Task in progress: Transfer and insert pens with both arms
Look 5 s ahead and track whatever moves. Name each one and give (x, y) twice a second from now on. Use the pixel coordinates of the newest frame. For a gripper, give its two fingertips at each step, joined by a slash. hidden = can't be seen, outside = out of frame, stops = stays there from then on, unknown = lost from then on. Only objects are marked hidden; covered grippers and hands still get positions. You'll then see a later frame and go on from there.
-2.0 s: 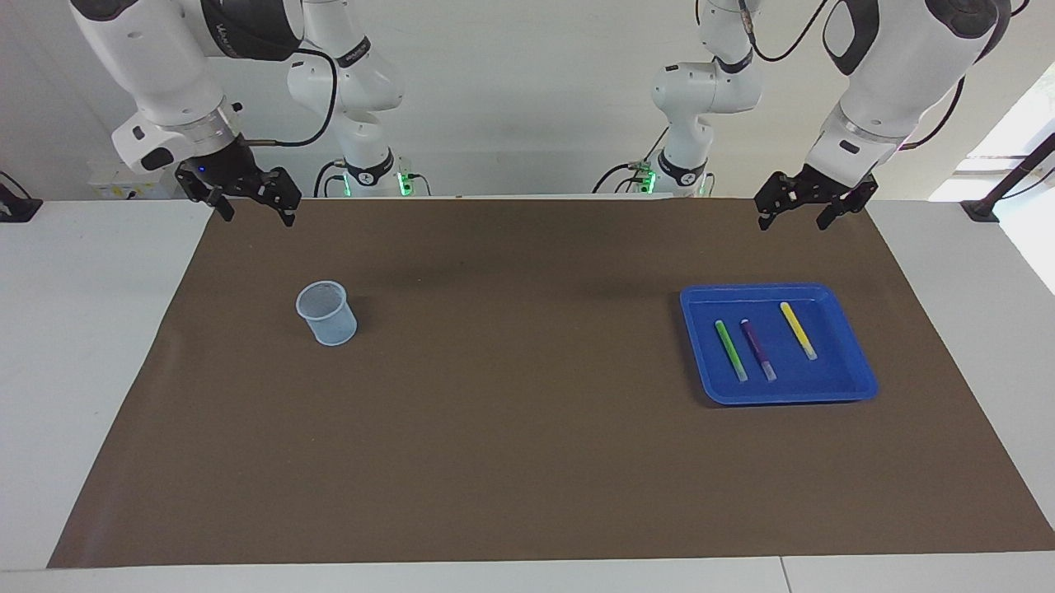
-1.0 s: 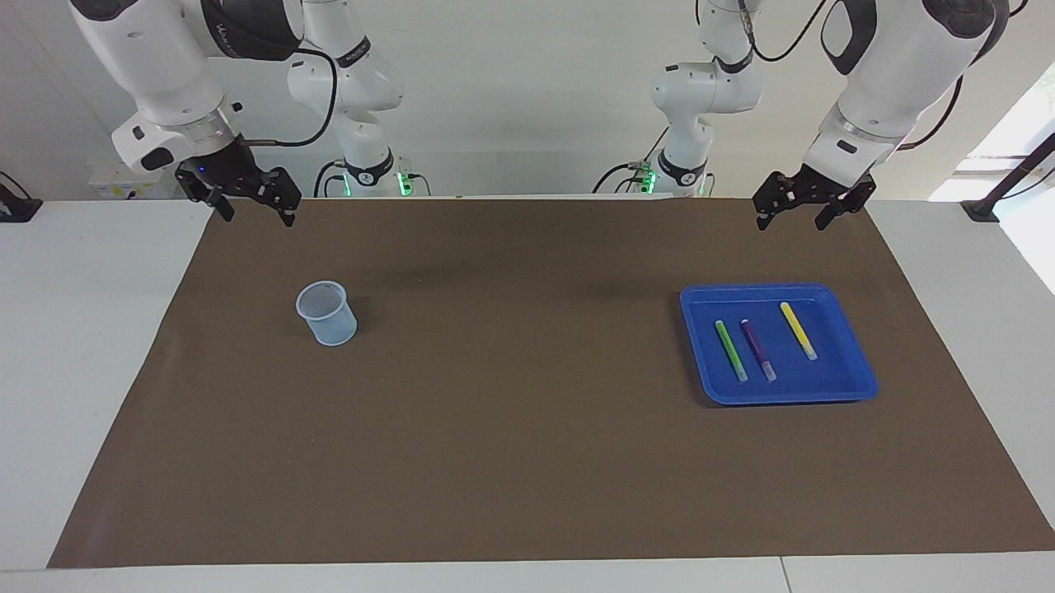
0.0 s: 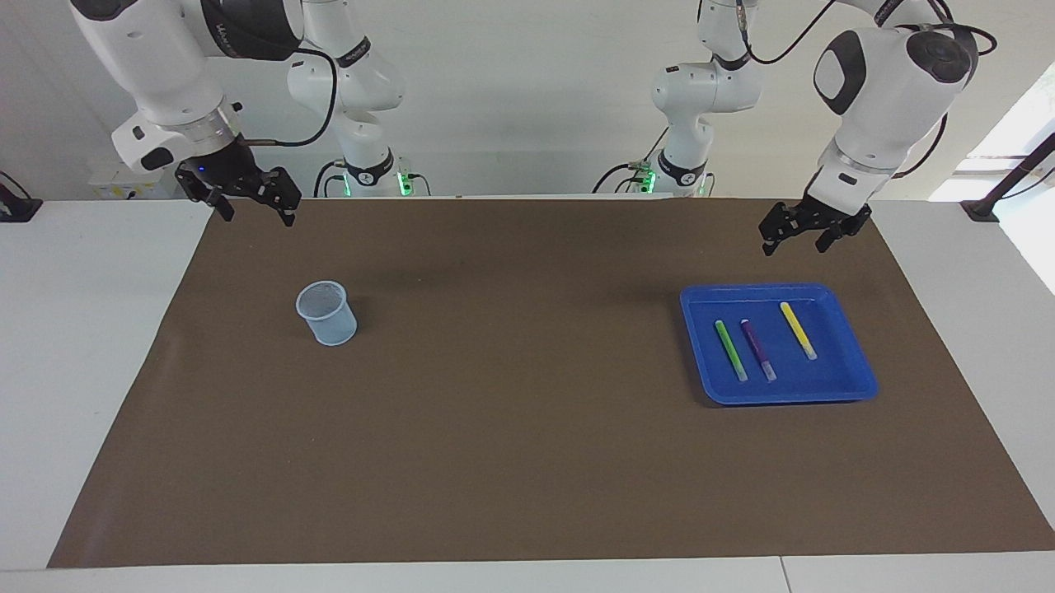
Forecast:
yellow pen: (798, 331) (798, 331) (798, 331) (798, 331) (798, 331) (799, 331) (802, 332) (786, 319) (715, 284) (647, 251) (598, 235)
robot's left gripper: (768, 251)/(817, 248) (779, 297)/(823, 292) (792, 331)/(833, 327) (793, 342)/(830, 338) (794, 344)/(825, 341) (801, 345)/(813, 344) (809, 346)/(816, 346) (796, 339)/(803, 337) (736, 305)/(741, 300) (664, 266)/(665, 258) (585, 253)/(584, 245)
robot's right gripper: (232, 217)/(289, 222) (235, 217)/(291, 221) (235, 217)/(291, 221) (237, 216)/(293, 220) (278, 214)/(330, 211) (295, 213)/(345, 206) (328, 209)/(377, 195) (363, 205)/(403, 195) (396, 203)/(423, 194) (421, 200)/(446, 193) (478, 202)/(507, 191)

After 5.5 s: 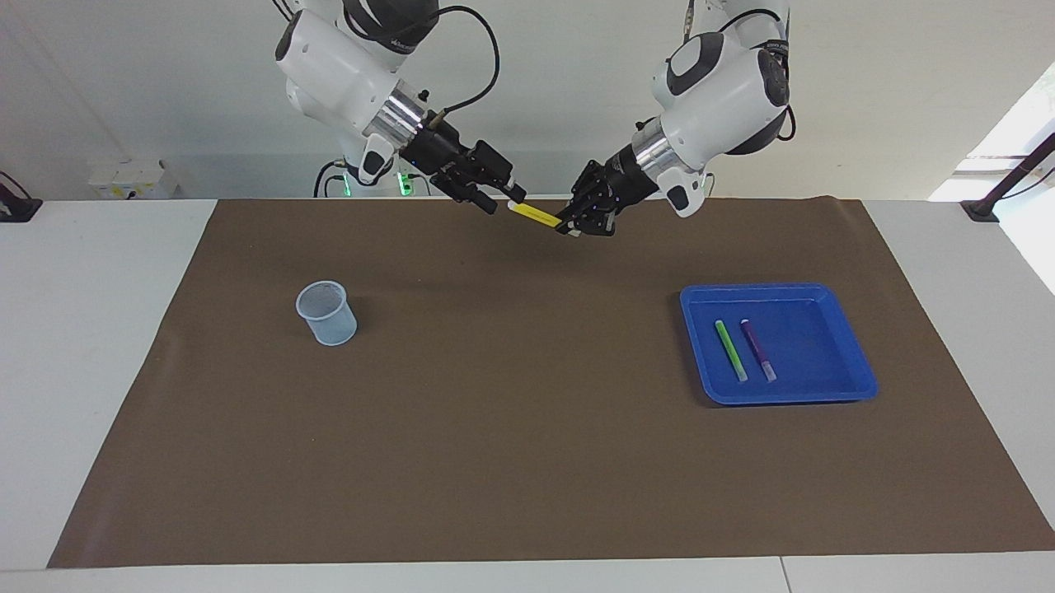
yellow pen: (544, 217) (541, 214) (541, 217) (539, 217) (538, 217) (420, 226) (322, 245) (315, 281) (316, 306) (323, 317) (326, 324)
robot's left gripper: (560, 231)/(560, 223) (555, 227)/(554, 219) (556, 230)/(554, 222) (555, 229)/(553, 221) (559, 238)/(554, 212) (575, 248)/(564, 204) (631, 273)/(619, 234) (712, 298)/(704, 266) (732, 304)/(743, 280) (745, 315)/(780, 302) (765, 344)/(807, 338)
robot's right gripper: (496, 209)/(523, 199) (509, 212)/(534, 202) (513, 213)/(531, 206) (519, 212)/(525, 210) (514, 212)/(521, 209) (391, 222)/(400, 218) (314, 247)/(325, 245) (298, 277)/(308, 275) (300, 294)/(310, 292) (291, 298)/(322, 291) (291, 279)/(342, 264)

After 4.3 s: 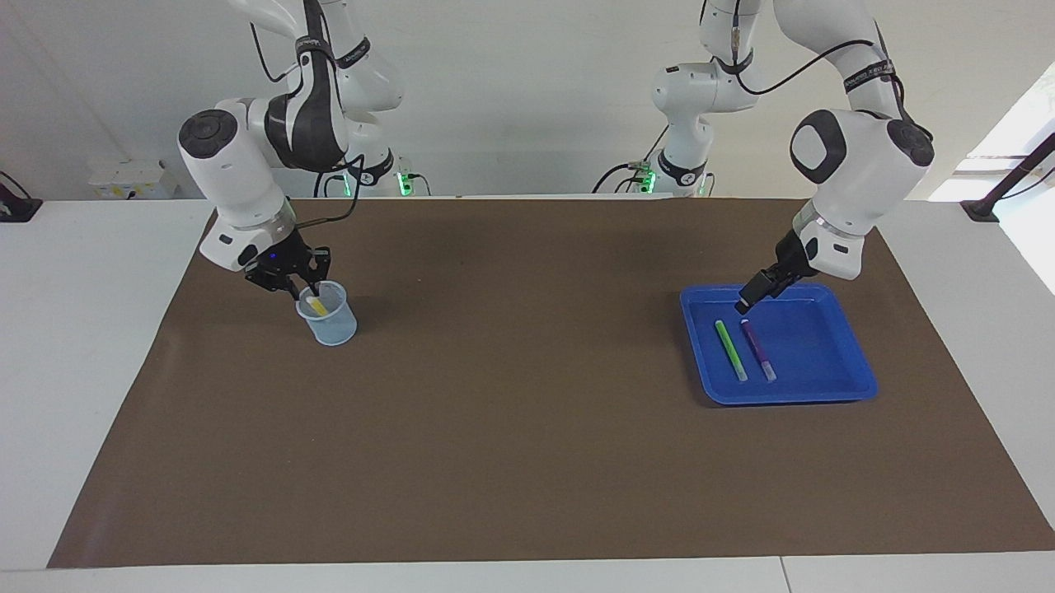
purple pen: (758, 349) (758, 349) (758, 349) (758, 349) (758, 349) (763, 348) (766, 347) (768, 344) (754, 322) (704, 283) (624, 248)
robot's left gripper: (741, 311)/(769, 295) (758, 333)/(798, 324) (759, 355)/(800, 352) (753, 358)/(786, 357) (756, 359)/(779, 358) (764, 360)/(771, 360) (764, 360)/(771, 360) (769, 354)/(776, 353) (760, 336)/(768, 335) (697, 292)/(701, 287) (616, 249)/(617, 242)
robot's right gripper: (300, 297)/(314, 294) (279, 291)/(330, 279) (332, 269)/(376, 249) (393, 248)/(426, 237) (437, 240)/(467, 232) (472, 236)/(501, 227) (475, 236)/(504, 227) (482, 236)/(512, 227) (486, 237)/(517, 226) (504, 235)/(537, 223) (529, 226)/(563, 214)

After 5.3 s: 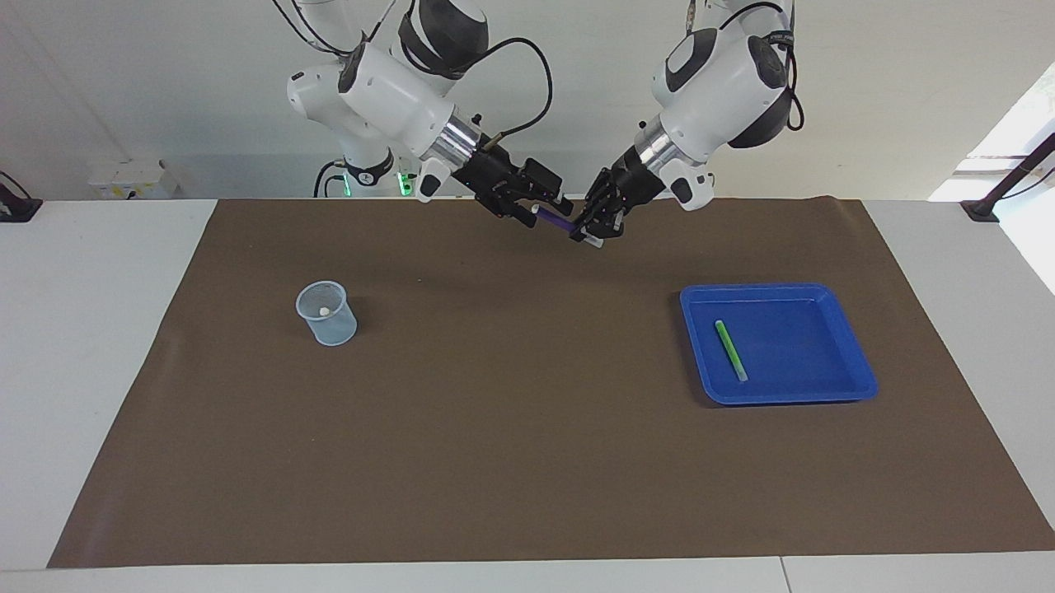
purple pen: (567, 226) (565, 226) (565, 226) (565, 226) (565, 226) (524, 236) (402, 259) (315, 276) (316, 302) (327, 315) (331, 320)
robot's left gripper: (576, 238)/(576, 231) (573, 238)/(572, 231) (573, 238)/(572, 231) (572, 237)/(571, 230) (574, 238)/(573, 230) (588, 252)/(580, 215) (619, 258)/(626, 230) (640, 264)/(671, 249) (685, 297)/(729, 290) (721, 342)/(765, 337) (713, 362)/(757, 361)
robot's right gripper: (536, 223)/(570, 211) (541, 225)/(567, 216) (544, 225)/(566, 217) (550, 225)/(563, 221) (555, 224)/(562, 222) (491, 247)/(499, 244) (331, 262)/(341, 259) (300, 282)/(309, 279) (306, 295)/(315, 291) (289, 284)/(317, 275) (313, 225)/(362, 197)

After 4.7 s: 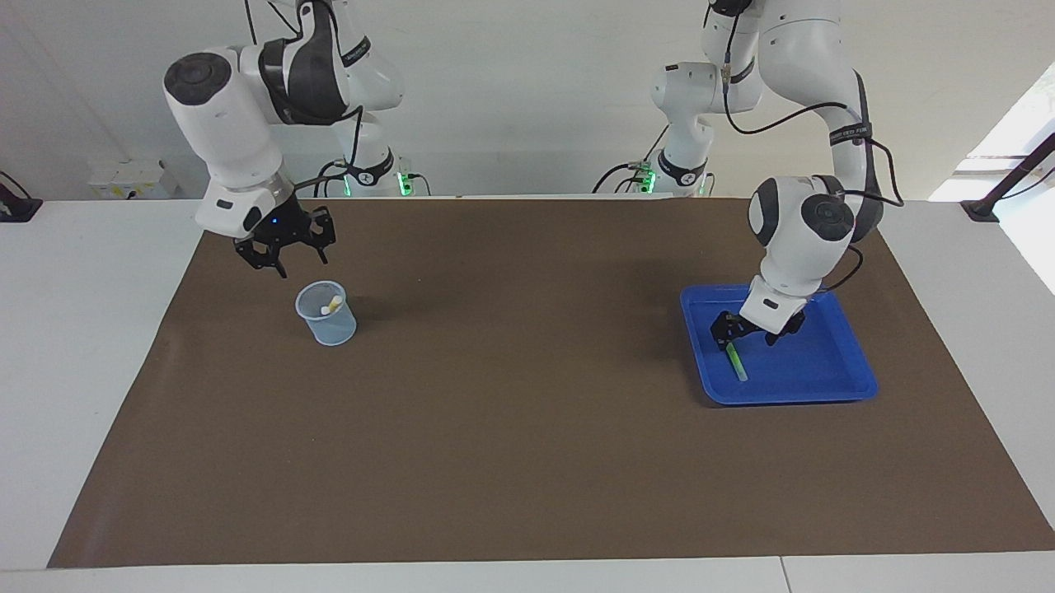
green pen: (730, 351) (730, 351) (730, 351) (731, 351) (734, 340) (718, 306) (654, 256) (594, 229) (574, 214) stops
robot's left gripper: (722, 352)/(766, 347) (714, 363)/(756, 362) (728, 366)/(740, 366) (731, 366)/(739, 366) (738, 354)/(746, 354) (723, 313)/(730, 310) (662, 274)/(665, 268) (608, 242)/(608, 235) (583, 227)/(582, 220) stops
robot's right gripper: (287, 267)/(327, 253) (325, 216)/(373, 186) (372, 201)/(414, 179) (422, 198)/(454, 180) (468, 201)/(499, 184) (497, 199)/(530, 182) (514, 201)/(546, 187) (518, 198)/(551, 185) (536, 193)/(570, 178) (539, 200)/(565, 189) (542, 201)/(564, 192)

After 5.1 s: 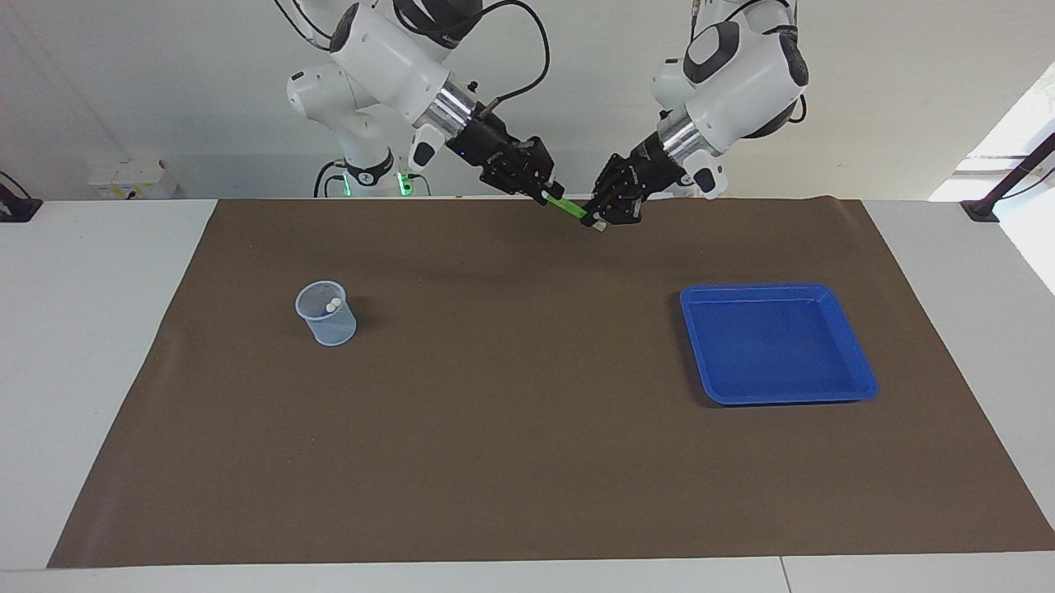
green pen: (572, 209) (572, 209) (564, 211) (465, 217) (346, 250) (308, 284) (323, 314) (328, 323) stops
robot's left gripper: (584, 223)/(583, 216) (583, 223)/(582, 216) (587, 231)/(581, 204) (596, 236)/(587, 198) (602, 237)/(593, 200) (617, 244)/(613, 211) (673, 241)/(698, 219) (733, 222)/(786, 215) (757, 199)/(816, 203) (759, 203)/(817, 204) (765, 204)/(823, 204)
robot's right gripper: (546, 201)/(562, 194) (550, 201)/(557, 199) (542, 201)/(550, 198) (454, 207)/(463, 203) (334, 244)/(344, 240) (296, 279)/(305, 275) (296, 291)/(318, 282) (249, 249)/(308, 232) (231, 215)/(294, 200) (195, 204)/(258, 201) (193, 205)/(255, 204)

